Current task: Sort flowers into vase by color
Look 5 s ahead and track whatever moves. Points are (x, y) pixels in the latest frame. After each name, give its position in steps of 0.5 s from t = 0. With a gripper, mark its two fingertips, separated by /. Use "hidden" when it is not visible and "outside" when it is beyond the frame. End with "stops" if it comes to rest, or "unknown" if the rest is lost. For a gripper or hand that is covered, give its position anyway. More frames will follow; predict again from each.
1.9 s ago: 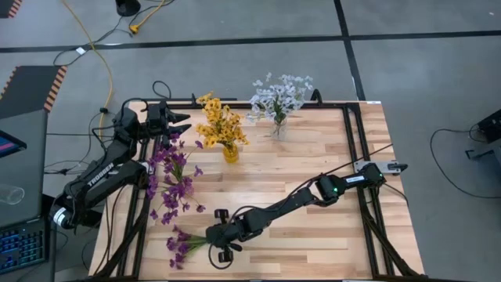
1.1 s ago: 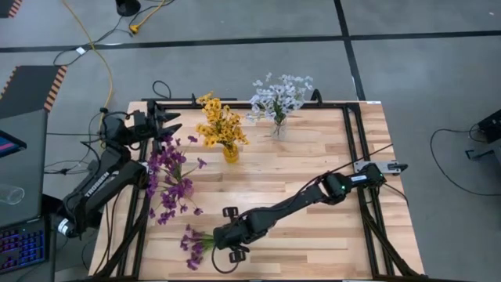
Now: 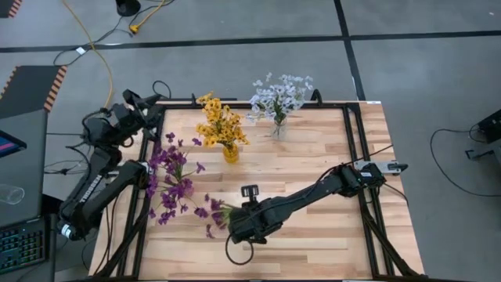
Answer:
purple flower bunch: (223, 215) (236, 200) (242, 190) (240, 190) (238, 185) (241, 178) (240, 176) (238, 178) (237, 176) (240, 174) (246, 175)
robot's left gripper: (161, 96)/(166, 104) (147, 109)/(151, 118) (130, 159)/(130, 160) (129, 181)/(129, 181) (136, 182)/(136, 182) (126, 182)/(126, 182) (143, 173)/(143, 173) (150, 170)/(150, 170) (142, 174)/(142, 174) (137, 161)/(137, 161) (163, 158)/(163, 158)
robot's right gripper: (245, 210)/(245, 208) (261, 197)/(260, 196) (260, 192)/(260, 190) (247, 195)/(247, 194) (242, 187)/(242, 185) (244, 183)/(244, 182) (240, 185)/(240, 184) (233, 176)/(233, 175) (233, 174)/(233, 173) stops

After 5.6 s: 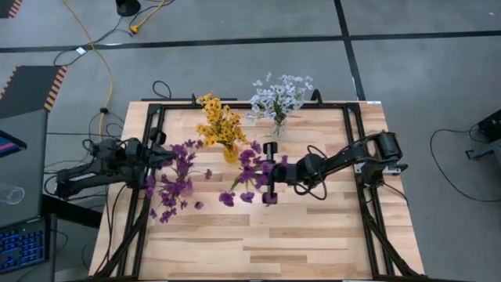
purple flower bunch: (252, 176) (256, 176) (254, 173) (254, 170) (254, 172) (253, 174) (253, 176) (254, 179) (250, 183) (213, 190) (193, 184)
purple flower bunch: (176, 180) (174, 179) (173, 179) (173, 179) (173, 179) (172, 179) (172, 179) (171, 180) (170, 181) stops
robot's left gripper: (177, 156)/(177, 156) (174, 149)/(174, 149) (168, 148)/(168, 148) (165, 136)/(165, 136) (168, 126)/(168, 126) (176, 134)/(176, 134) (186, 140)/(186, 140) (191, 145)/(191, 145) (191, 147)/(191, 147) (193, 151)/(193, 151) (193, 151)/(193, 151)
robot's right gripper: (245, 171)/(245, 169) (251, 173)/(251, 171) (251, 169)/(251, 167) (250, 168)/(250, 166) (250, 172)/(250, 170) (249, 173)/(249, 171) (249, 173)/(249, 171) (249, 176)/(249, 174) (243, 183)/(243, 181) (207, 188)/(207, 186) (191, 184)/(191, 182)

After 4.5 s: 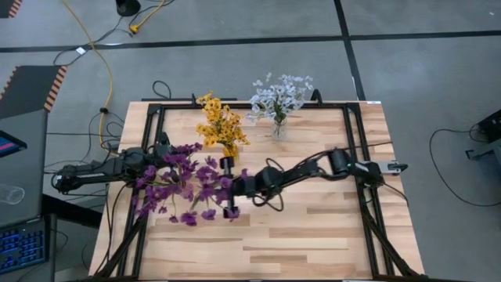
purple flower bunch: (213, 190) (193, 184) (192, 178) (190, 180) (185, 183) (183, 186) (181, 187) (178, 187) (178, 186) (185, 184) (185, 177)
robot's left gripper: (193, 151)/(193, 151) (193, 151)/(193, 151) (193, 150)/(193, 150) (193, 150)/(193, 150) (193, 149)/(193, 149) (193, 149)/(193, 149) (193, 149)/(193, 149) (193, 149)/(193, 149) (181, 136)/(183, 141) (157, 128)/(159, 138) (173, 144)/(172, 154)
robot's right gripper: (207, 188)/(207, 186) (191, 184)/(191, 182) (189, 176)/(189, 174) (188, 179)/(188, 177) (183, 183)/(183, 182) (180, 183)/(180, 181) (179, 184)/(179, 182) (175, 184)/(175, 182) (176, 183)/(176, 181) (181, 180)/(181, 178) (180, 174)/(180, 172)

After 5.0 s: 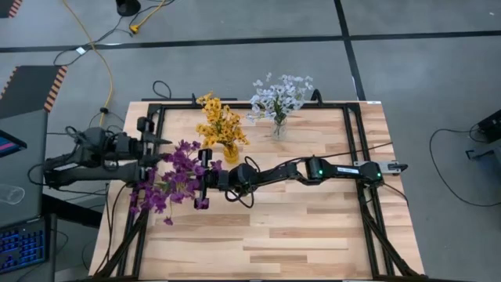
purple flower bunch: (185, 177) (189, 172) (191, 168) (193, 164) (196, 161) (193, 161) (189, 161) (189, 161) (188, 162) (186, 163) (177, 159)
robot's left gripper: (173, 144)/(172, 154) (160, 151)/(157, 161) (179, 155)/(176, 165) (182, 163)/(178, 172) (184, 159)/(180, 168) (184, 158)/(181, 168) (193, 159)/(190, 168) (187, 155)/(184, 165) (189, 157)/(187, 163) (188, 159)/(187, 160) (180, 157)/(180, 157)
robot's right gripper: (180, 174)/(180, 172) (182, 172)/(183, 170) (184, 166)/(184, 164) (184, 162)/(184, 160) (188, 161)/(188, 159) (185, 162)/(186, 160) (183, 162)/(183, 161) (183, 162)/(183, 161) (183, 162)/(184, 161) (183, 163)/(184, 160) (182, 167)/(184, 160)

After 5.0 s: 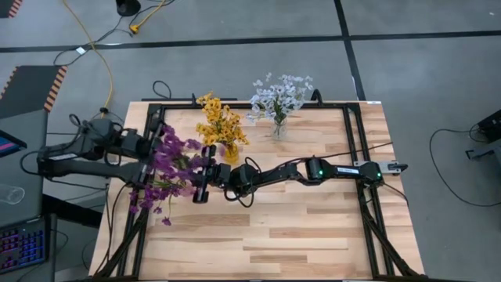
purple flower bunch: (177, 159) (163, 156) (158, 157) (155, 159) (157, 162) (163, 165) (164, 166) (163, 165) (163, 163) (166, 160) (172, 162)
robot's left gripper: (180, 157)/(180, 157) (167, 152)/(167, 153) (157, 153)/(156, 153) (148, 155)/(148, 156) (159, 159)/(158, 160) (165, 165)/(165, 165) (164, 163)/(164, 163) (165, 163)/(165, 163) (166, 160)/(166, 160) (167, 155)/(167, 155) (170, 156)/(170, 156)
robot's right gripper: (182, 167)/(184, 160) (180, 172)/(183, 161) (181, 177)/(183, 166) (188, 166)/(196, 158) (206, 149)/(210, 147) (210, 149)/(210, 149) (220, 129)/(220, 128) (259, 77)/(259, 77) (304, 62)/(305, 62) (289, 100)/(289, 100) (285, 119)/(285, 118)

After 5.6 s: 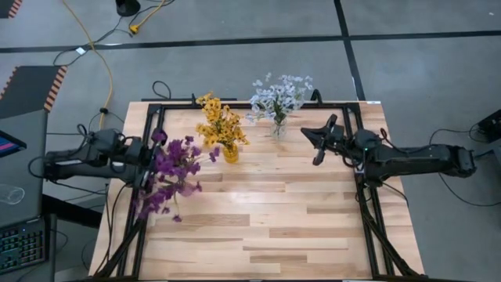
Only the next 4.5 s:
purple flower bunch: (179, 164) (179, 168) (180, 172) (181, 175) (180, 176) (179, 175) (177, 174) stops
robot's left gripper: (180, 164)/(180, 164) (178, 174)/(178, 174) (185, 178)/(185, 178) (186, 178)/(186, 178) (187, 175)/(185, 178) (185, 171)/(183, 178) (180, 172)/(177, 179) (176, 174)/(173, 181) stops
robot's right gripper: (300, 129)/(300, 128) (299, 139)/(299, 138) (299, 139)/(299, 139) (299, 139)/(299, 139) (299, 139)/(299, 139) (299, 139)/(299, 139) (299, 139)/(299, 139) (298, 140)/(298, 139) (297, 144)/(297, 143) (304, 147)/(304, 147)

